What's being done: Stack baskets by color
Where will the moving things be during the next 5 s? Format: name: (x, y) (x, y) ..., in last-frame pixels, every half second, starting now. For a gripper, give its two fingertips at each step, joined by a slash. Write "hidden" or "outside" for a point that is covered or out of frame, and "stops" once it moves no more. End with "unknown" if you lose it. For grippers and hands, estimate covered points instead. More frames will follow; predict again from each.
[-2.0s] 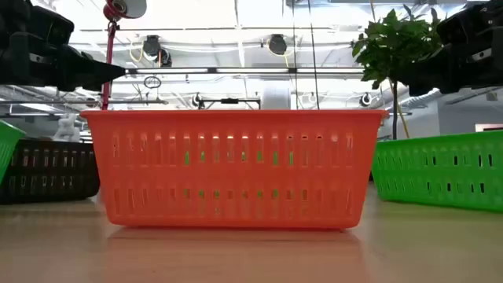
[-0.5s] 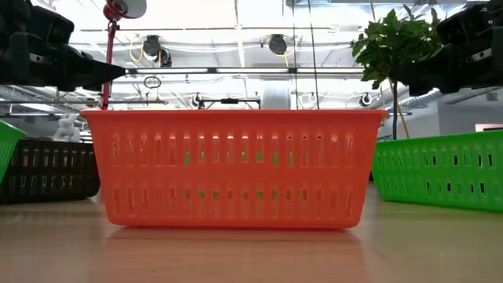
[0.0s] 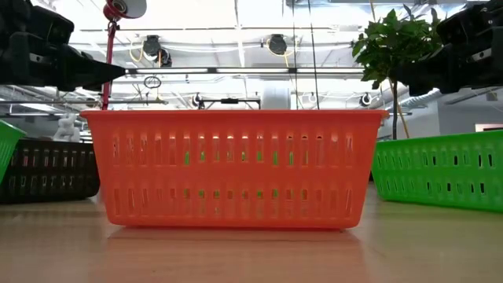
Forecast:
robot's left gripper: (124, 72)/(122, 71) (124, 72)/(122, 71) (124, 71)/(122, 71) (124, 71)/(122, 71) (124, 72)/(122, 71) (124, 72)/(122, 71) (124, 71)/(122, 71) (124, 71)/(122, 70) (121, 37)/(118, 35) outside outside
robot's right gripper: (393, 78)/(393, 78) (393, 78)/(393, 78) (393, 78)/(393, 78) (393, 78)/(393, 78) (395, 67)/(394, 68) (396, 3)/(396, 3) outside outside outside outside outside

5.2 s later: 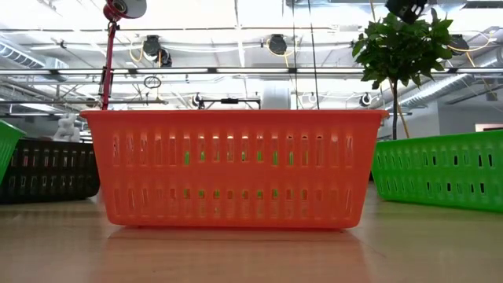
orange plastic basket: hidden hidden hidden hidden hidden hidden (491, 28) (433, 4) (351, 2) (287, 13) (239, 30)
green plastic basket: (448, 171) (448, 171) (448, 171) (448, 171) (439, 171) (417, 171) (395, 171) stops
robot's right gripper: outside (470, 21)/(469, 21) outside outside outside outside outside outside outside (333, 11)/(332, 13) (313, 68)/(313, 69)

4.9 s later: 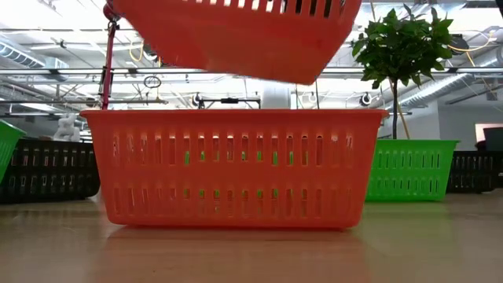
orange plastic basket: (240, 25) (238, 50) (236, 75) (236, 152) stops
black plastic basket: (46, 171) (46, 171) (46, 171) (46, 171) (46, 171) (46, 171) (46, 171) (46, 171) (46, 170) (51, 170) (55, 146)
robot's left gripper: outside outside outside outside outside (114, 21)/(109, 18) (43, 91)/(8, 81) (13, 130)/outside (1, 155)/outside outside outside
robot's right gripper: (315, 58)/(315, 59) (293, 77)/(293, 78) (314, 111)/(313, 112) (317, 120)/(315, 125) (307, 103)/(304, 111) (324, 9)/(316, 17) (359, 34)/(347, 40) (385, 35)/(371, 43) (410, 26)/(396, 37) (412, 26)/(397, 37) (409, 19)/(394, 31)

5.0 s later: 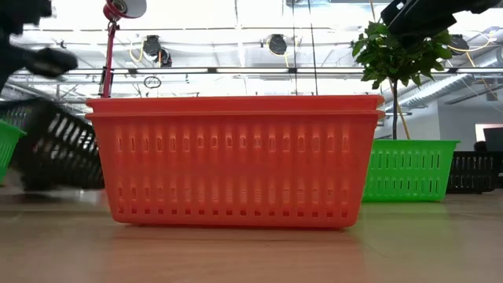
black plastic basket: (55, 146) (113, 58) (183, 50) (206, 71) (228, 92) hidden hidden hidden hidden hidden hidden
robot's left gripper: outside (71, 50)/(70, 50) (161, 44)/(160, 44) (205, 54)/(204, 55) (216, 79)/(216, 79) (230, 113)/(229, 114) (232, 130)/(232, 131) (240, 131)/(240, 133) (248, 113)/(249, 116) (247, 81)/(248, 80) (249, 77)/(251, 76)
robot's right gripper: (409, 19)/(394, 31) (409, 20)/(394, 31) (415, 36)/(400, 45) (418, 44)/(403, 52) (418, 49)/(404, 56) (418, 49)/(403, 56) (418, 49)/(404, 56) (419, 49)/(404, 56) (418, 49)/(404, 57) (444, 82)/(429, 91) (428, 137)/(404, 140)

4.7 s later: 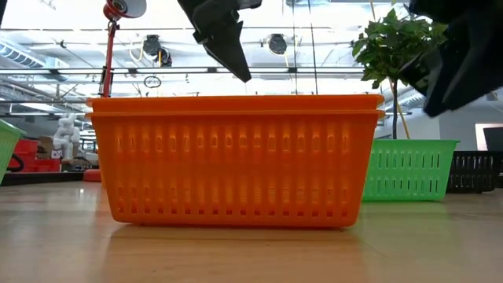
green plastic basket: (395, 171) (393, 167) (391, 163) (381, 137) (356, 73) (302, 11) (261, 1) (249, 2) (239, 42) (241, 81) (244, 109)
robot's left gripper: (247, 79)/(248, 78) (249, 77)/(251, 76) (249, 77)/(251, 76) (250, 77)/(251, 76) (246, 68)/(245, 66) (190, 59)/(188, 55) (154, 76)/(150, 72) stops
robot's right gripper: (446, 110)/(429, 116) (426, 146)/(403, 146) (431, 165)/(427, 165) (425, 132)/(424, 132) (406, 69)/(406, 69) (354, 6)/(354, 6) outside (304, 8)/(304, 8) (299, 58)/(299, 58) (300, 105)/(300, 105) (301, 124)/(301, 124)

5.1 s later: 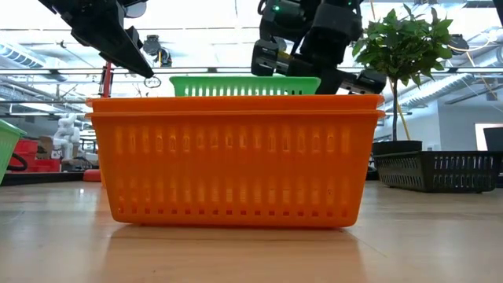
robot's left gripper: (152, 75)/(147, 70) (152, 75)/(147, 70) (152, 75)/(147, 70) (152, 75)/(147, 70) (152, 75)/(147, 70) (141, 112)/(135, 108) (151, 154)/(146, 153) (163, 152)/(158, 150) (166, 144)/(159, 142) (156, 133)/(147, 129) (63, 58)/(39, 46)
robot's right gripper: (300, 125)/(300, 125) (293, 132)/(292, 131) (292, 142)/(291, 142) (292, 142)/(290, 142) (307, 126)/(286, 122) (348, 76)/(334, 82) (362, 48)/(353, 53) (362, 55)/(353, 59) stops

